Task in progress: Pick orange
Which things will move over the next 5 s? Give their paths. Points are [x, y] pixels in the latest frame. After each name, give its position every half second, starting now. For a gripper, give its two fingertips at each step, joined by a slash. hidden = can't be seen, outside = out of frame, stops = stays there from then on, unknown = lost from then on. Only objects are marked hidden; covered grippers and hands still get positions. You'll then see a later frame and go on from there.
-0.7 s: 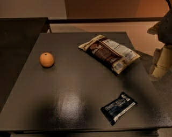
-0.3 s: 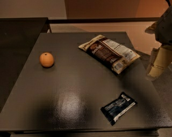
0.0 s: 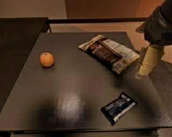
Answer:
robot gripper with tan fingers: [138, 77]/[137, 31] [118, 73]/[119, 29] [99, 73]/[103, 31] [82, 74]/[89, 34] [70, 74]/[77, 37] [61, 72]/[68, 38] [54, 71]/[61, 39] [48, 71]/[55, 42] [46, 72]/[52, 45] [45, 71]/[50, 48] [46, 66]/[48, 54]

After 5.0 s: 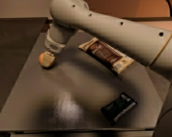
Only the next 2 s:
orange: [46, 60] [47, 56] [47, 50] [46, 44] [46, 38]
robot gripper with tan fingers: [46, 66]/[48, 54] [46, 63]/[48, 50] [46, 58]/[48, 45] [47, 52]/[48, 38] [47, 46]/[48, 31]

